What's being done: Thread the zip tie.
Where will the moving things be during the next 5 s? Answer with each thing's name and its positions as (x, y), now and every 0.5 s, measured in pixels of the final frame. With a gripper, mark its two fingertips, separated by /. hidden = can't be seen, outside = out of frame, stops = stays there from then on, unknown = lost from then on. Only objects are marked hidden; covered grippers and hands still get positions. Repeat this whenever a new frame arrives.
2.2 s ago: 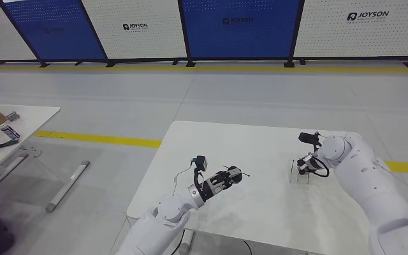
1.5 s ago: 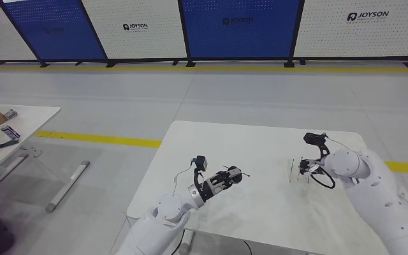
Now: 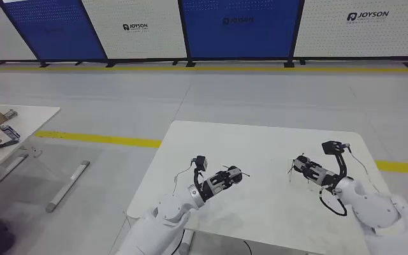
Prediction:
black zip tie: (236, 171) (238, 171) (240, 171) (241, 171) (242, 170) (243, 168) (241, 164) stops
black zip tie: (296, 163) (289, 160) (283, 157) (279, 156) (279, 156) stops
robot's left gripper: (241, 169)/(241, 169) (241, 169)/(241, 169) (241, 169)/(241, 169) (249, 171)/(249, 171) (249, 171)/(249, 170) (248, 166)/(248, 166) (246, 161)/(246, 161) stops
robot's right gripper: (293, 161)/(293, 161) (285, 152)/(285, 152) (274, 156)/(274, 155) stops

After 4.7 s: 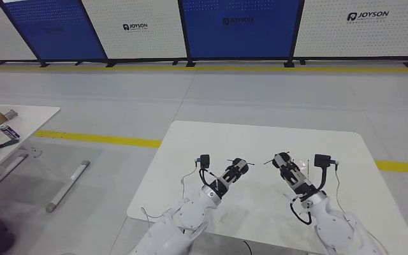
black zip tie: (277, 158) (277, 158) (277, 158) (275, 160) (273, 161) (271, 163) (273, 162) (273, 162) (271, 162) stops
robot's right gripper: (274, 155)/(274, 155) (274, 155)/(274, 155) (275, 155)/(275, 155) (275, 155)/(275, 155) (272, 158)/(272, 158) (268, 160)/(268, 160) (272, 159)/(273, 159) (272, 159)/(272, 159) (269, 159)/(269, 159) stops

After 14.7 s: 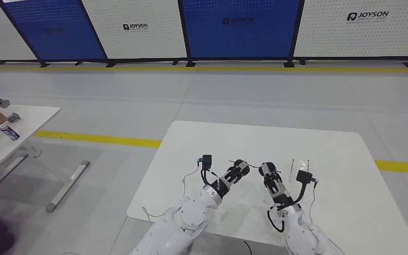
black zip tie: (268, 169) (265, 170) (263, 168) (264, 166) (262, 166) (259, 166) (257, 166) (260, 166) stops
robot's right gripper: (261, 163)/(262, 163) (259, 163)/(259, 163) (257, 161)/(257, 161) (254, 162)/(261, 163) (259, 163)/(261, 164) (257, 163)/(258, 163) (252, 163)/(252, 163) (256, 163)/(256, 163) stops

